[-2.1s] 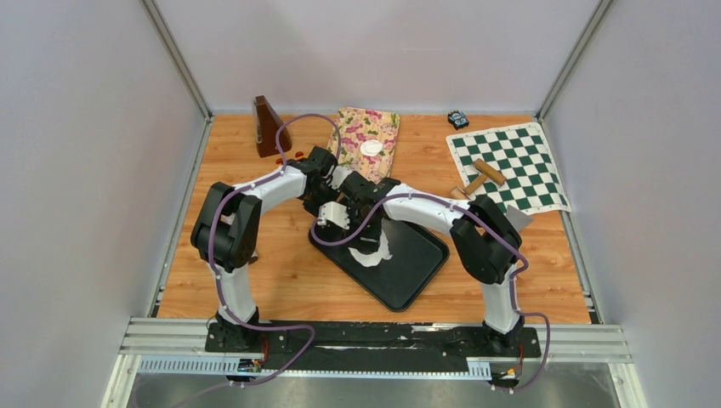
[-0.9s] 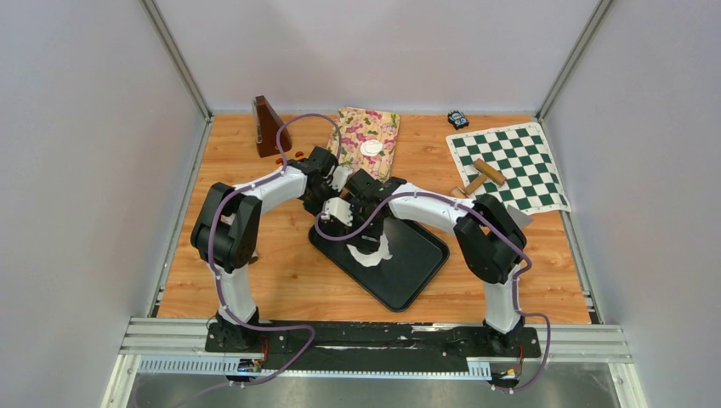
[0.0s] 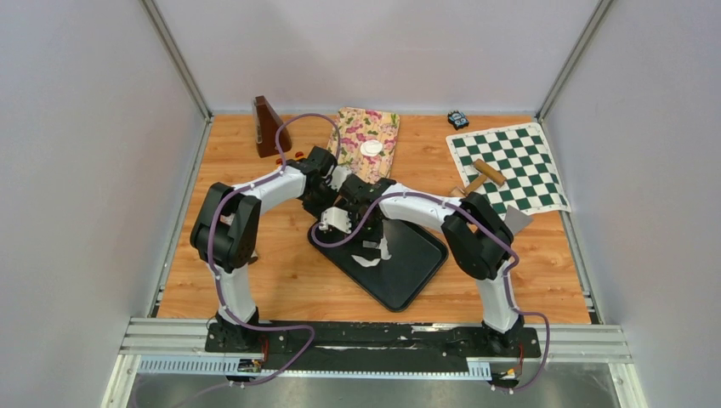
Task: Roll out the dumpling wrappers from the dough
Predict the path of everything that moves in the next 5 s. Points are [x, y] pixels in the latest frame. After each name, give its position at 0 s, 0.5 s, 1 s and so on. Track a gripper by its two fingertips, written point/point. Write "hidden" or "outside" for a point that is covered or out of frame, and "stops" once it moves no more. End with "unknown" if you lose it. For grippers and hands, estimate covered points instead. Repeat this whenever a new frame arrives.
metal scraper with wooden handle: [505, 239] [505, 239] [505, 239] [505, 239] [505, 239] [505, 239] [503, 240] [500, 243] [477, 235] [445, 223] [414, 212]
robot's left gripper: [323, 219]/[323, 219] [321, 218]/[322, 218] [320, 216]/[320, 217] [319, 216]/[320, 216] [309, 218]/[314, 221] [300, 205]/[325, 215] [299, 185]/[325, 196] [298, 171]/[324, 183] [303, 165]/[329, 178] [346, 162]/[365, 172] [363, 172]/[378, 177]
robot's right gripper: [371, 261]/[371, 234] [371, 261]/[371, 233] [369, 253]/[371, 224] [373, 240]/[378, 211] [465, 209]/[491, 183] [495, 237]/[530, 232] [486, 241]/[517, 237] [494, 249]/[500, 248] [510, 256]/[515, 253] [479, 209]/[483, 204] [418, 219]/[420, 213]

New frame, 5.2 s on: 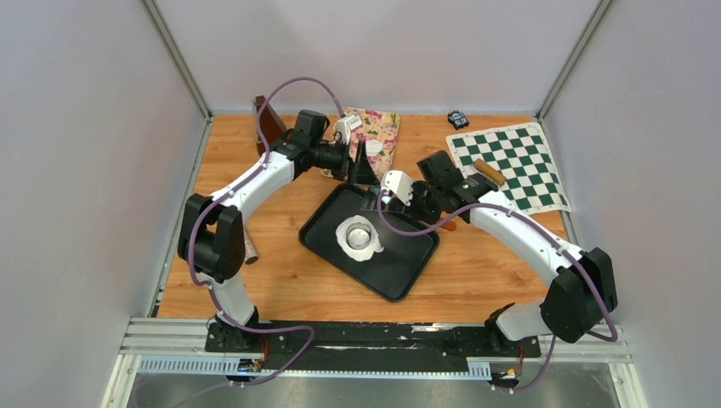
metal scraper with wooden handle: [409, 211] [402, 200] [399, 200] [397, 187] [397, 181] [397, 181] [403, 177] [421, 217] [422, 234] [418, 245] [416, 245]
robot's left gripper: [366, 180]/[380, 184] [375, 191]/[379, 192] [381, 192]/[381, 192] [376, 185]/[376, 185] [374, 181]/[374, 181] [373, 181]/[373, 181] [346, 166]/[350, 162] [311, 175]/[329, 179] [315, 207]/[325, 210] [320, 213]/[320, 213] [320, 213]/[320, 213]
robot's right gripper: [415, 216]/[417, 211] [408, 204]/[409, 198] [402, 214]/[411, 187] [415, 204]/[427, 168] [413, 210]/[421, 177] [413, 193]/[415, 184] [424, 191]/[427, 183] [442, 240]/[444, 233] [443, 253]/[445, 245] [439, 256]/[440, 249] [436, 258]/[438, 251]

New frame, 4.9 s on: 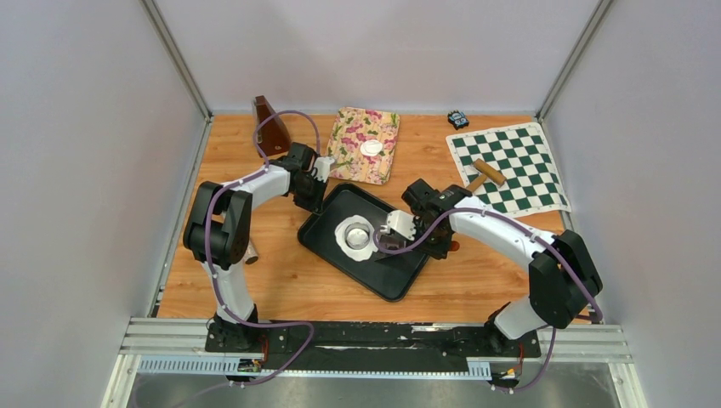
metal scraper with wooden handle: [416, 245] [415, 246] [419, 233] [416, 231] [413, 230] [411, 231] [408, 232] [406, 238] [406, 244] [408, 254] [412, 250]
robot's right gripper: [436, 258]/[438, 251] [434, 260]/[436, 253] [436, 248]/[440, 241] [439, 242]/[443, 235] [434, 244]/[436, 236] [431, 241]/[434, 234] [430, 244]/[433, 237] [437, 241]/[438, 233] [443, 244]/[443, 236] [446, 258]/[445, 250] [446, 260]/[445, 252]

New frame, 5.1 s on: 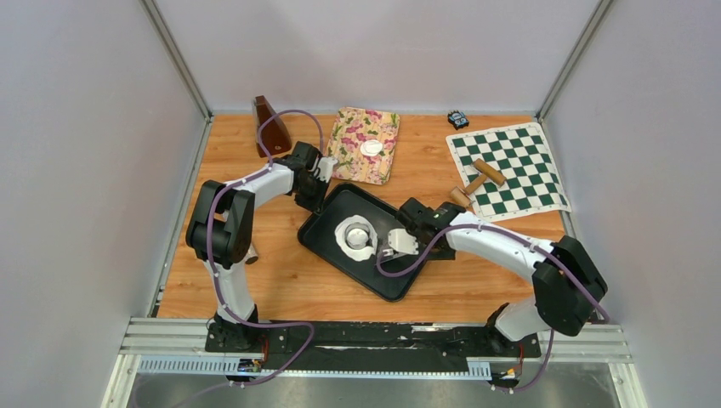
metal scraper with wooden handle: [413, 248] [410, 235] [408, 238] [407, 246] [411, 247] [414, 237] [411, 239] [407, 247] [405, 253] stops
robot's right gripper: [448, 254]/[448, 246] [445, 231]/[445, 224] [444, 233]/[444, 226] [445, 239]/[444, 231] [446, 250]/[445, 242] [450, 229]/[451, 222] [443, 232]/[444, 225] [443, 242]/[443, 235] [441, 252]/[441, 245] [438, 264]/[438, 256] [437, 262]/[436, 254]

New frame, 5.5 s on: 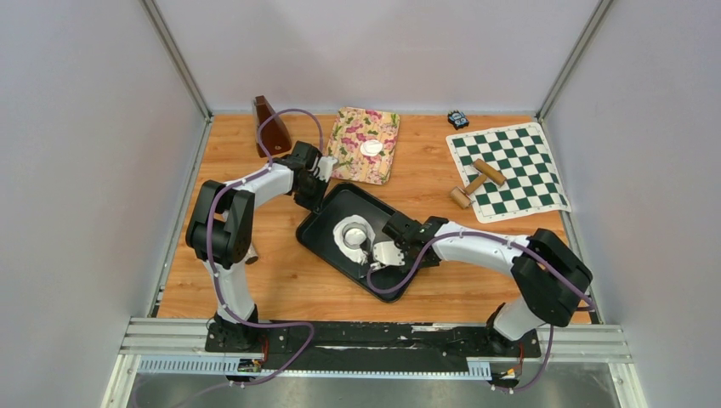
metal scraper with wooden handle: [401, 257] [399, 256] [399, 255] [393, 256] [377, 248] [374, 251] [385, 265] [378, 256] [370, 247] [373, 236] [382, 220]
robot's right gripper: [429, 260]/[428, 252] [427, 260]/[426, 252] [424, 263]/[423, 255] [420, 265]/[419, 258] [395, 257]/[395, 250] [392, 256]/[392, 249] [412, 280]/[412, 273] [403, 272]/[405, 266] [394, 260]/[396, 252] [397, 255]/[398, 247] [407, 236]/[409, 230]

